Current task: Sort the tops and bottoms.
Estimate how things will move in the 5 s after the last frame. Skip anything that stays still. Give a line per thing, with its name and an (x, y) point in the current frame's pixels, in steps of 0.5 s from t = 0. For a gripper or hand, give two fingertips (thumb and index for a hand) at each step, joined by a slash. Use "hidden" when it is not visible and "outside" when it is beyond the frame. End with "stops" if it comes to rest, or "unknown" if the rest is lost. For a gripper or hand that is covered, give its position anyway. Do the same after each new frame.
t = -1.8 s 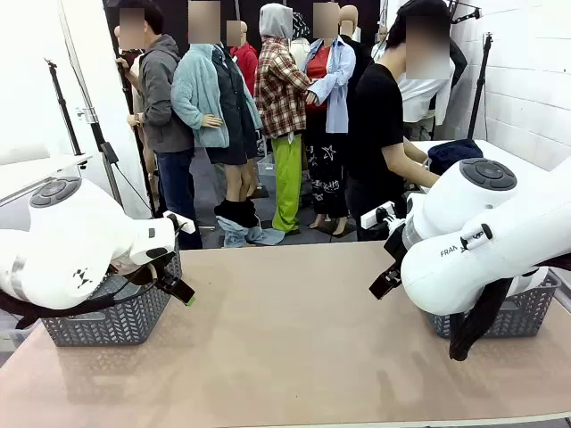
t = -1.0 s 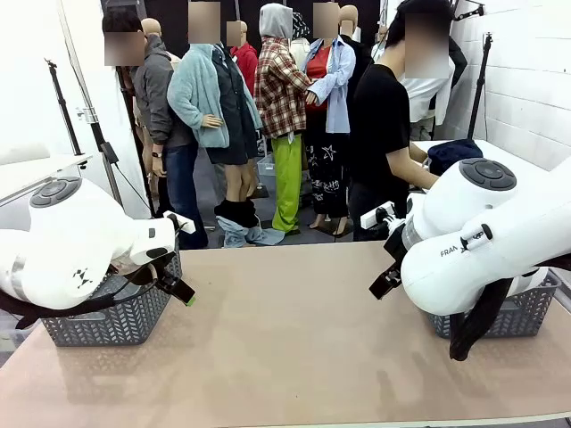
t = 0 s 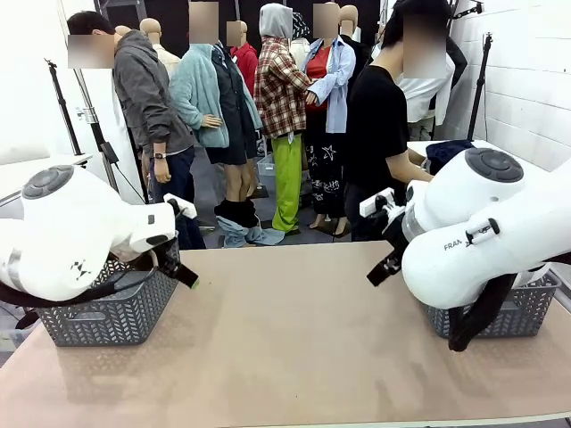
translucent white basket: hidden hidden (462, 177) (462, 177) (463, 177) (453, 178) (431, 181) (406, 184) (376, 187) (333, 193) (306, 202)
green drawstring shorts: hidden hidden (469, 176) (469, 176) (470, 176) (460, 177) (437, 180) (406, 182) (372, 185) (328, 190) (299, 199)
bulky navy garment: (457, 158) (457, 158) (457, 158) (457, 158) (457, 158) (448, 158) (431, 159) (409, 161) (377, 165) (332, 171) (306, 179)
hand on the left: outside outside (469, 172)/(479, 182) (469, 172)/(479, 182) (470, 172)/(478, 181) (457, 172)/(464, 180) (428, 172)/(434, 180) (383, 172)/(387, 180) (334, 173)/(338, 182) (285, 177)/(291, 185) (253, 182)/(258, 191)
hand on the right: (428, 160)/(432, 166) (428, 160)/(432, 166) (428, 160)/(433, 166) (428, 160)/(433, 166) (429, 160)/(433, 166) (421, 158)/(426, 164) (405, 152)/(411, 159) (398, 146)/(404, 154) (389, 150)/(394, 160) (368, 168)/(370, 178) (357, 186)/(354, 196)
robot's left gripper: (195, 286)/(168, 269) (161, 227)/(130, 211) (46, 220)/(1, 215) outside stops
robot's right gripper: (400, 263)/(371, 284) (445, 190)/(407, 205) outside outside outside stops

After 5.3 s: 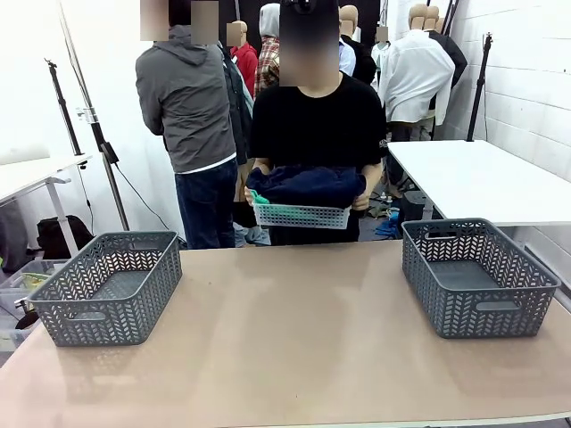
translucent white basket: (302, 210) (296, 226) (289, 231) (287, 243) (288, 250) (289, 210) (290, 169) (285, 182) (279, 194) (279, 197) (291, 196)
green drawstring shorts: (295, 207) (290, 224) (286, 233) (285, 249) (282, 276) (283, 274) stops
black garment: hidden hidden hidden (274, 258) (273, 314) stops
bulky navy garment: (305, 186) (298, 203) (290, 235) (286, 283) (284, 311) stops
hand on the left: (248, 187)/(251, 196) (240, 199)/(243, 211) (233, 213)/(231, 228) (227, 241)/(223, 257) (227, 247)/(224, 263) (229, 213)/(228, 228) (231, 179)/(233, 193) (231, 177)/(228, 192) (230, 176)/(222, 191) (231, 178)/(222, 191) (241, 177)/(236, 192)
hand on the right: (360, 197)/(353, 206) (354, 204)/(350, 215) (348, 211)/(347, 227) (349, 239)/(350, 256) (350, 243)/(351, 258) (351, 204)/(345, 218) (352, 166)/(339, 177) (337, 168)/(335, 180) (322, 169)/(331, 183) (321, 173)/(330, 185) (330, 173)/(338, 185)

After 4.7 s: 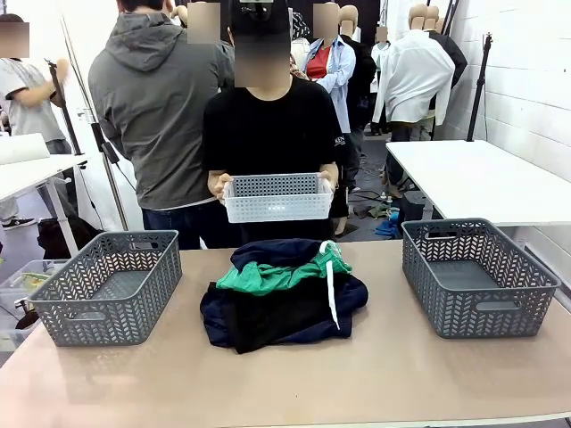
translucent white basket: (278, 198) (299, 195) (328, 192) (365, 185) (404, 175) (441, 172) (467, 171) (471, 174) stops
hand on the left: (231, 178)/(222, 192) (248, 176)/(245, 192) (277, 173)/(278, 189) (319, 169)/(326, 182) (376, 164)/(392, 174) (443, 162)/(465, 168) (488, 163)/(512, 168) (495, 166)/(514, 172) (490, 170)/(505, 177) (477, 177)/(487, 185) (452, 179)/(458, 187)
hand on the right: (321, 175)/(329, 186) (336, 172)/(344, 184) (361, 170)/(369, 182) (393, 164)/(406, 174) (419, 153)/(439, 162) (435, 148)/(456, 155) (449, 147)/(467, 154) (456, 150)/(472, 157) (457, 152)/(473, 159) (452, 157)/(463, 163) (440, 156)/(444, 162)

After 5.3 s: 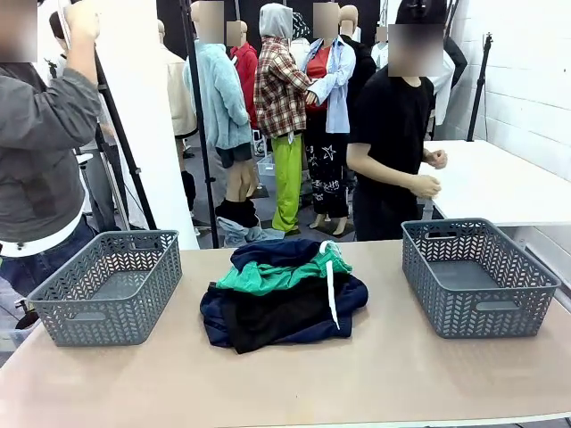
hand on the left: (437, 181)/(440, 188) (378, 197)/(380, 204) (324, 212)/(325, 218) (293, 219)/(291, 225) (274, 228)/(270, 234) (258, 238)/(251, 245) (241, 243)/(236, 251) outside outside outside (247, 238)/(245, 247)
hand on the right: (433, 156)/(432, 161) (409, 183)/(411, 189) (389, 208)/(392, 214) (375, 223)/(378, 230) (355, 238)/(361, 245) (351, 241)/(356, 249) (341, 240)/(344, 249) (341, 240)/(344, 249) (346, 242)/(349, 251) (345, 242)/(348, 251) (338, 241)/(340, 250)
robot's left gripper: outside outside outside outside outside outside outside outside (22, 197)/outside (124, 184)/(92, 166) (182, 210)/(157, 188)

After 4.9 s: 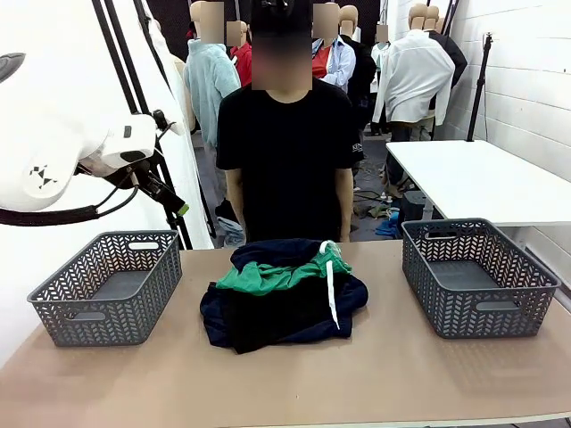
navy T-shirt: (278, 254) (278, 254) (278, 254) (278, 254) (278, 254) (278, 254) (278, 254) (278, 253) (278, 251) (276, 220) (286, 173)
hand on the left: (249, 237)/(247, 246) (238, 243)/(235, 251) (242, 240)/(239, 250) (252, 240)/(250, 249) stops
hand on the right: (339, 242)/(342, 251) (332, 241)/(335, 250) (337, 241)/(341, 250) (349, 240)/(352, 249) stops
robot's left gripper: (183, 210)/(158, 189) (179, 206)/(153, 185) (247, 232)/(229, 210) (264, 245)/(251, 223) (268, 260)/(256, 238) (270, 263)/(259, 241) (273, 258)/(266, 245) (270, 255)/(269, 252) (272, 246)/(272, 245) (268, 180)/(267, 179) (264, 44)/(263, 43)

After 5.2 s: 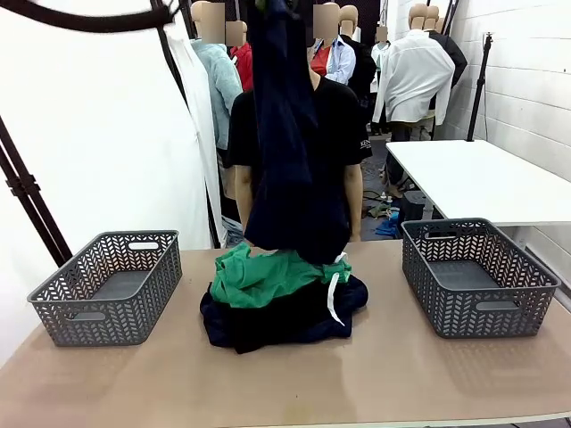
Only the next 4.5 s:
navy T-shirt: (293, 150) (281, 124) (298, 123) (289, 118) (285, 118) (285, 119) (285, 119) (294, 125) (291, 122) (370, 135)
hand on the left: (254, 241)/(252, 250) (254, 242)/(251, 251) (254, 242)/(250, 251) (254, 243)/(251, 251) (249, 243)/(245, 252) (242, 243)/(239, 252) (236, 243)/(232, 252) (233, 244)/(230, 253) (242, 243)/(238, 252) (251, 243)/(248, 251)
hand on the right: (350, 241)/(353, 250) (350, 241)/(353, 250) (350, 240)/(354, 249) (342, 213)/(341, 220) (363, 202)/(366, 212) (391, 196)/(402, 211) (419, 191)/(438, 210) (420, 192)/(438, 211) (422, 190)/(439, 211) outside

